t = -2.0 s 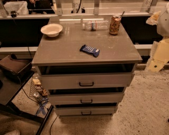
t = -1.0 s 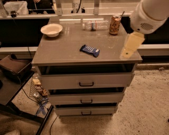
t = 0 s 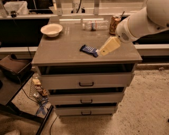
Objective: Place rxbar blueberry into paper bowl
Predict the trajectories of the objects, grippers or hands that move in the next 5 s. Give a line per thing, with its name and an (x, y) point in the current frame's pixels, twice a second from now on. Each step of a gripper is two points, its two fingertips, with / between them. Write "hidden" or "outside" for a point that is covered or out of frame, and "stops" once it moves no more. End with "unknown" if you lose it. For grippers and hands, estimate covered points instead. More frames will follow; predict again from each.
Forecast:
blue rxbar snack bar: (90, 51) (90, 51) (90, 51) (90, 51) (90, 51) (90, 51) (90, 51) (89, 50) (89, 47) (88, 41) (85, 26)
robot gripper with yellow fingers: (99, 54)/(116, 28) (97, 53)/(113, 29) (91, 54)/(106, 32) (85, 56)/(99, 35) (81, 58)/(95, 38) (80, 58)/(92, 40) (79, 57)/(88, 43) (80, 55)/(85, 44) (81, 49)/(83, 43) (81, 39)/(81, 36) (79, 19)/(78, 17)

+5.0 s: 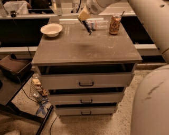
blue rxbar snack bar: (85, 26) (84, 22) (79, 20) (72, 17) (66, 12) (62, 9) (60, 10) (57, 13) (56, 16) (54, 19) (53, 20)
robot gripper with yellow fingers: (79, 19)/(78, 17) (79, 15)/(78, 13) (74, 13)/(73, 11) (67, 11)/(66, 9) (62, 6)/(60, 4) (57, 2)/(56, 0) (55, 3)/(53, 1) (52, 8)/(50, 5) (50, 11)/(49, 9) (49, 14)/(47, 12) (47, 15)/(46, 13)

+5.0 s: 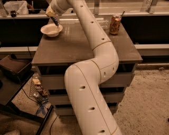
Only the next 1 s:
blue rxbar snack bar: (53, 20) (51, 23) (48, 30)
robot gripper with yellow fingers: (47, 15)/(46, 13) (46, 17)/(46, 12) (45, 21)/(48, 9)

